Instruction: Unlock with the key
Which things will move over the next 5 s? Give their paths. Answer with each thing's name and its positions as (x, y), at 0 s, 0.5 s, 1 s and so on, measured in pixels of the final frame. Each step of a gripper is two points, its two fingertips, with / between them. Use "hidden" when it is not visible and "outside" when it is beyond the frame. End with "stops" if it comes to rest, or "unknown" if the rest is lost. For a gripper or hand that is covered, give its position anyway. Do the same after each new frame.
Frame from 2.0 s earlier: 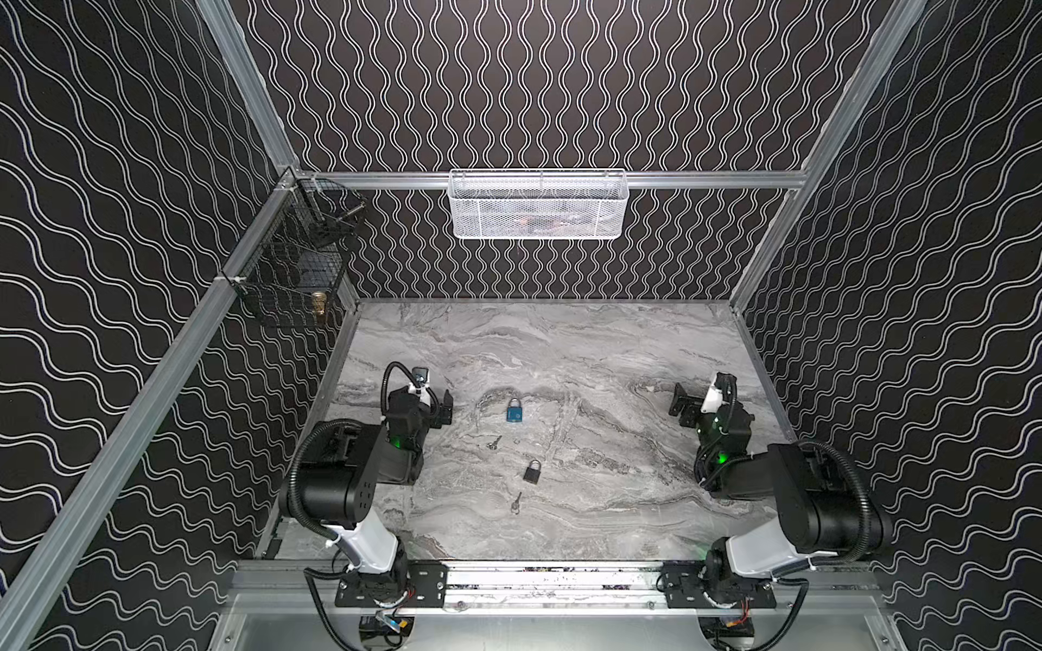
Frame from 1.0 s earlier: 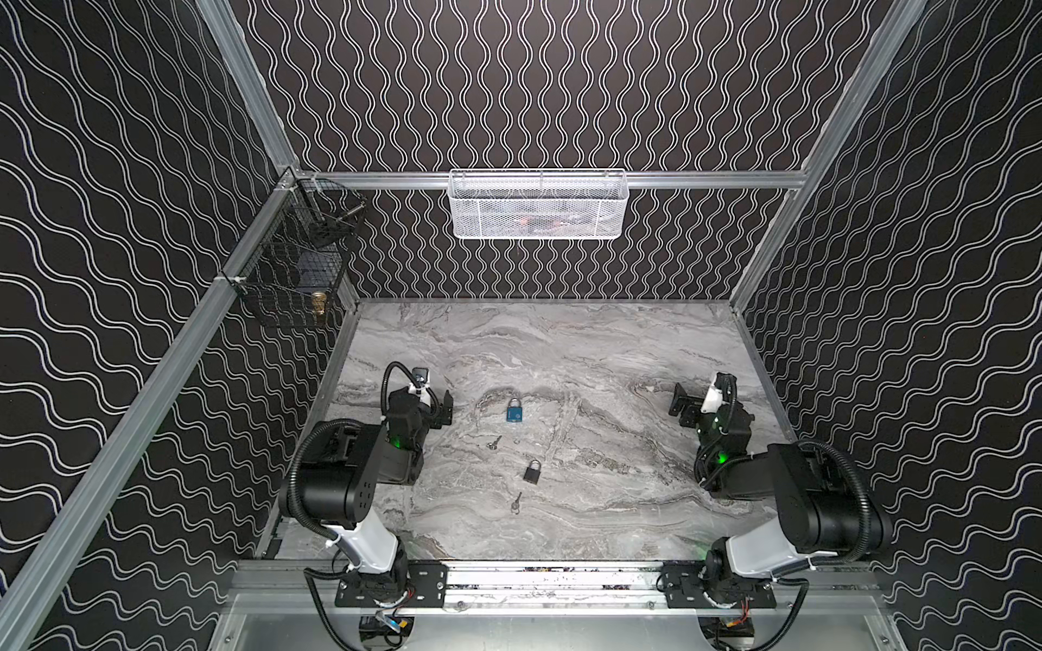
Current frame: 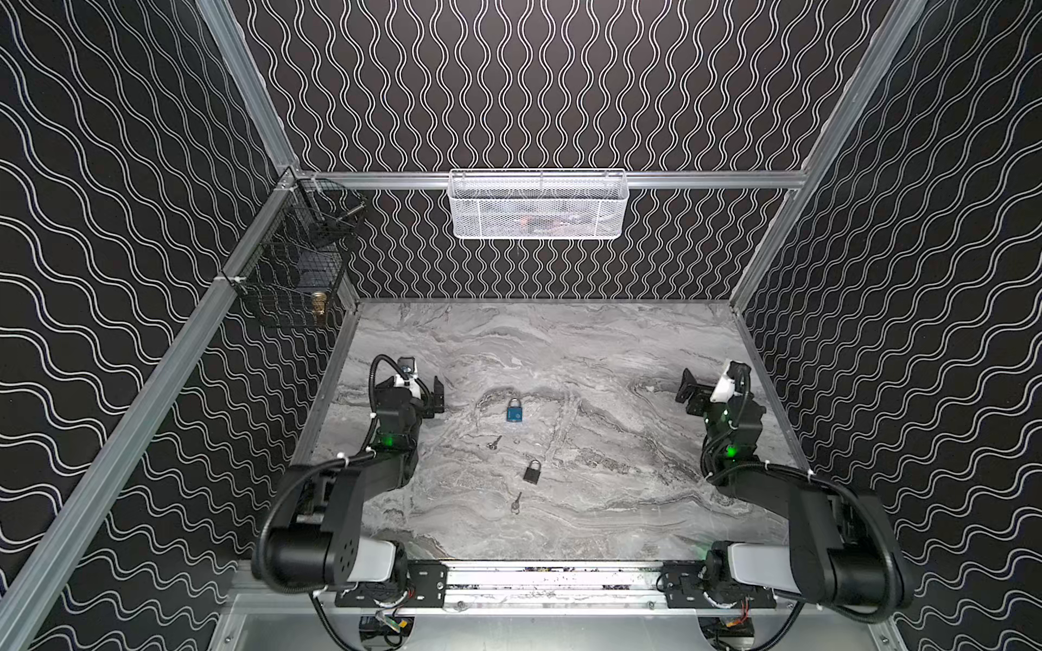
left gripper: (417, 378)/(438, 378) (428, 382)/(449, 382) (439, 386)/(460, 387) (454, 403)/(474, 406) (473, 429)/(490, 435) (471, 436)/(488, 444) (467, 436)/(481, 446) stops
right gripper: (685, 369)/(708, 373) (661, 379)/(682, 379) (637, 388)/(657, 385) (598, 429)/(611, 418) (549, 489)/(551, 470) (523, 516)/(522, 497) (513, 520)/(516, 498) (510, 519)/(516, 498) (511, 515)/(516, 500) (515, 509)/(516, 505) (519, 501)/(520, 497)

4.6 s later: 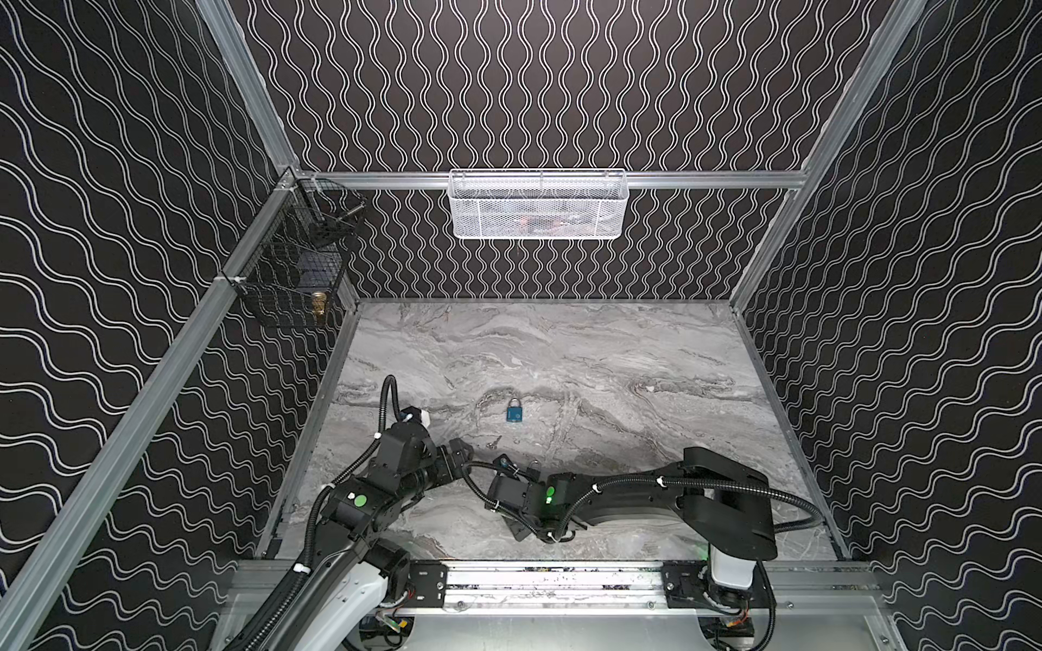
left gripper: (458, 438)/(472, 449) (461, 434)/(478, 444) (465, 429)/(486, 437) (469, 416)/(497, 424) (473, 409)/(509, 417) (488, 408)/(524, 419) (494, 404)/(531, 414) (491, 400)/(530, 406) (487, 401)/(527, 405) (483, 403)/(521, 405) (480, 401)/(517, 402)
right gripper: (515, 509)/(516, 505) (520, 499)/(522, 495) (525, 486)/(527, 481) (531, 460)/(532, 455) (529, 454)/(530, 449) (521, 448)/(523, 443) (514, 441)/(516, 436) (510, 437)/(512, 432) stops

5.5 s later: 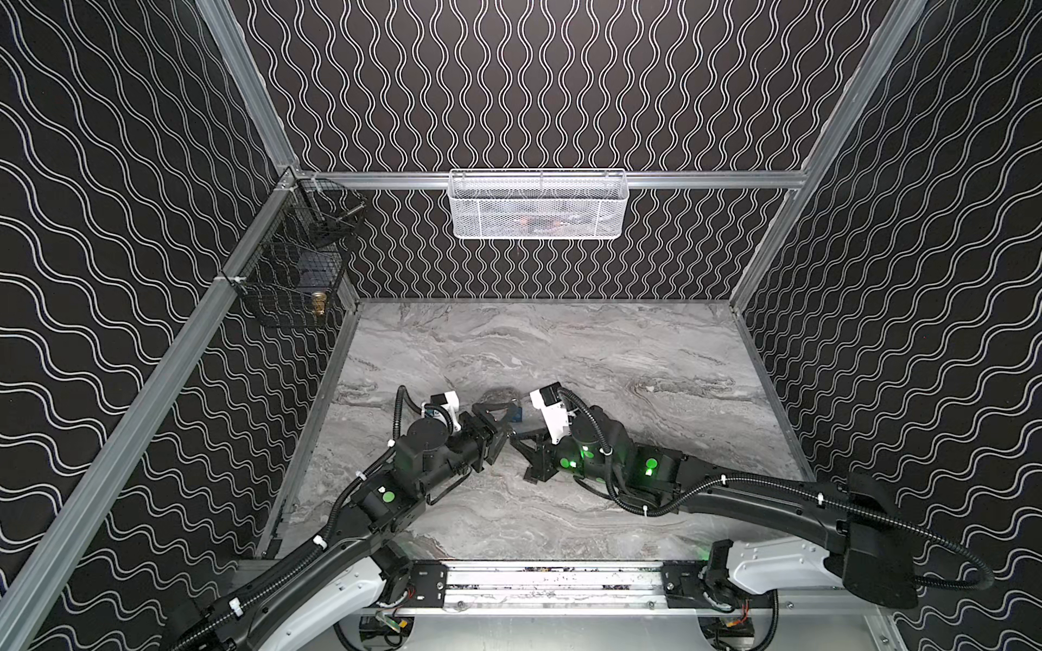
small silver key: (510, 431) (513, 431) (513, 431) (517, 430) (530, 422) (522, 415) (521, 413) (522, 413) (531, 420) (542, 428) (559, 448)
left gripper: (479, 405)/(513, 405) (477, 412)/(510, 410) (487, 415)/(510, 415) (492, 413)/(510, 413) (504, 397)/(511, 401) (512, 395)/(520, 404) (516, 395)/(523, 404) (517, 395)/(524, 404) (520, 393)/(526, 399) (523, 389)/(529, 394) (523, 431)/(533, 435)
right gripper: (510, 441)/(511, 436) (511, 441)/(513, 436) (512, 439)/(513, 435) (515, 438)/(517, 433) (530, 430)/(530, 425) (521, 421)/(522, 416) (519, 420)/(521, 415) (521, 420)/(522, 415) (529, 429)/(531, 424) (541, 441)/(542, 436) (558, 460)/(559, 455)

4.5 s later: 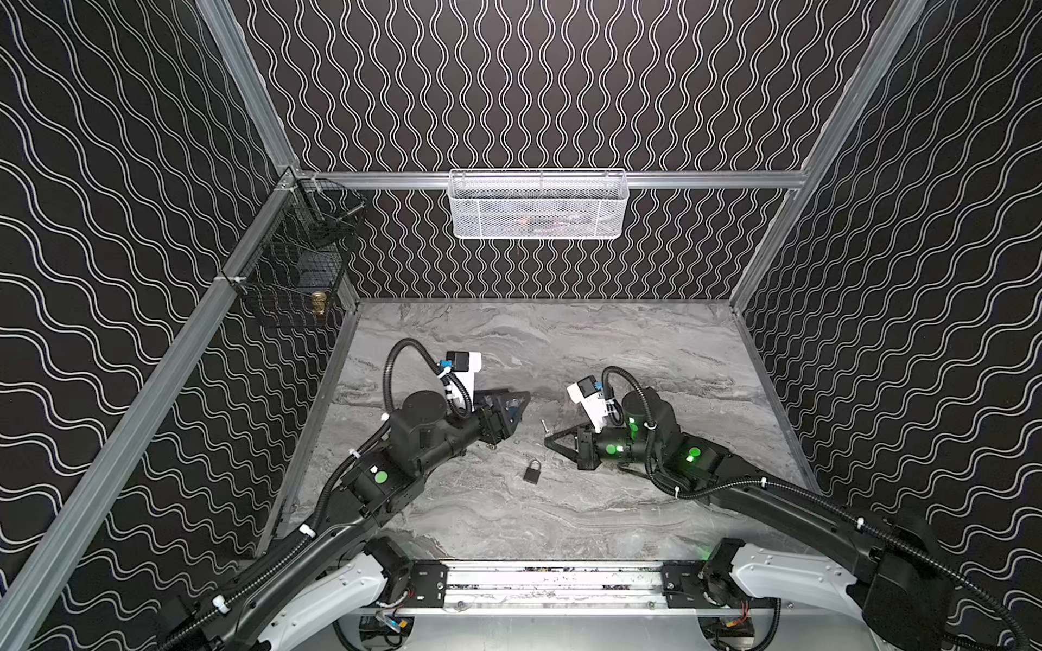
small silver key: (545, 430) (560, 449) (575, 469) stops
left gripper: (523, 391)/(531, 394) (523, 434)/(533, 438) (524, 477)/(536, 482) (527, 478)/(544, 486) (527, 478)/(547, 490) (528, 477)/(546, 488) (529, 476)/(545, 486) (529, 475)/(544, 483) stops
right gripper: (544, 443)/(545, 438) (559, 461)/(560, 457) (575, 480)/(575, 475) stops

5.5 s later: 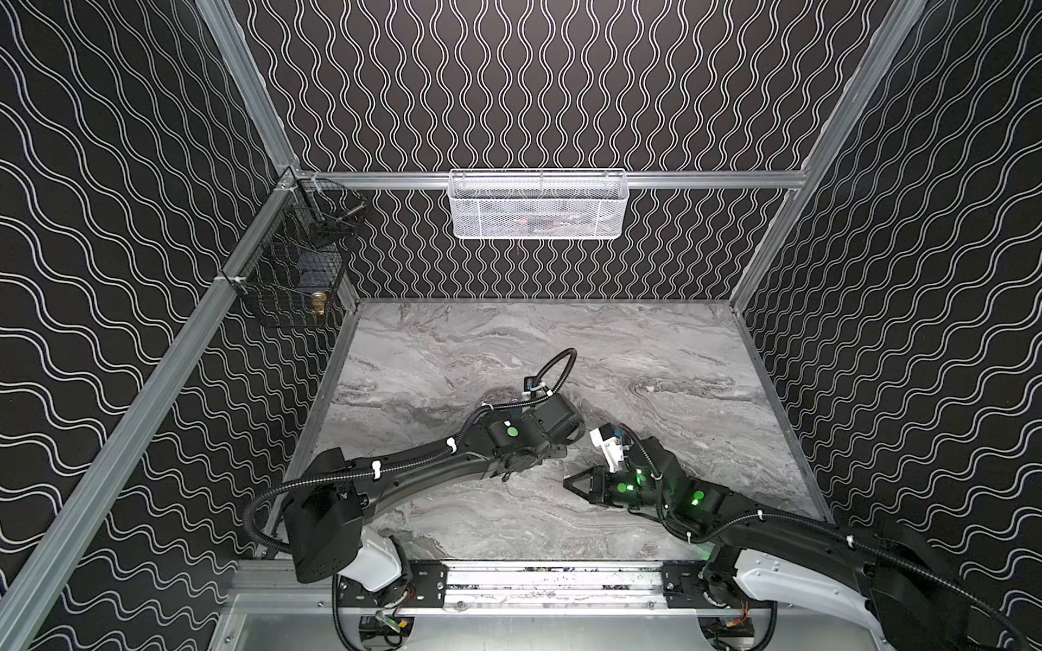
small silver key: (565, 474) (547, 462) (539, 457) hidden hidden hidden hidden hidden hidden hidden hidden
right gripper: (563, 485)/(563, 480) (545, 472)/(546, 467) (537, 465)/(538, 460) (534, 463)/(536, 458) (536, 460)/(538, 455) (537, 459)/(539, 454) (536, 459)/(537, 454) (534, 459)/(536, 454) stops

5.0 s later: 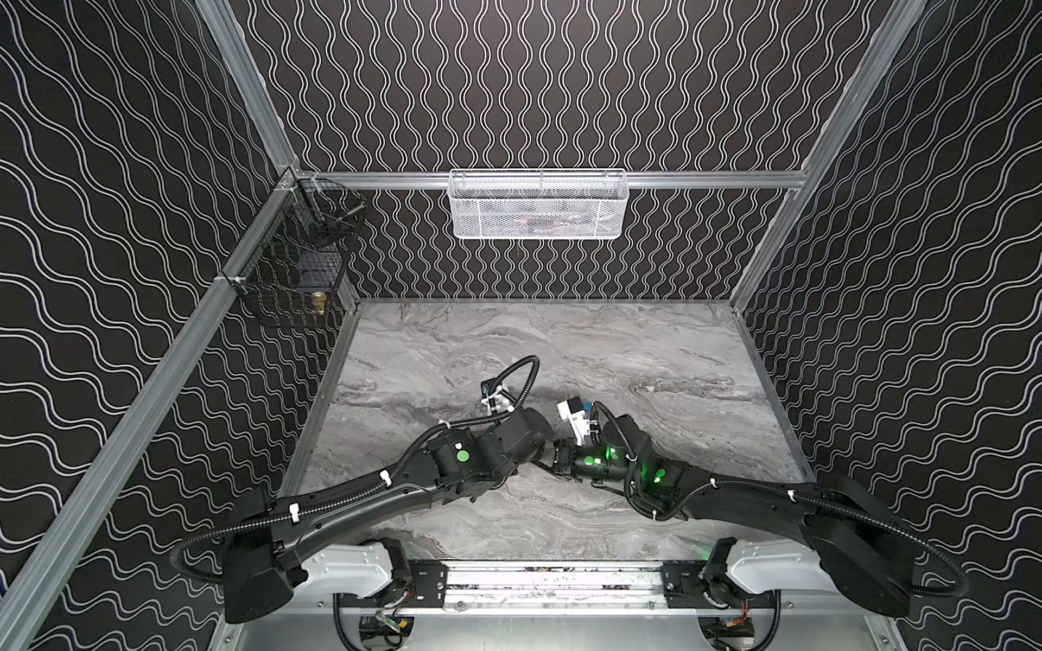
left gripper: (516, 456)/(526, 461) (520, 455)/(529, 460) (522, 450)/(531, 455) (524, 445)/(534, 450) (524, 442)/(534, 447) stops
right gripper: (527, 461)/(529, 456) (530, 460)/(531, 455) (533, 455)/(535, 450) (538, 452)/(539, 447) (539, 449)/(541, 443) (539, 441)/(542, 433) stops

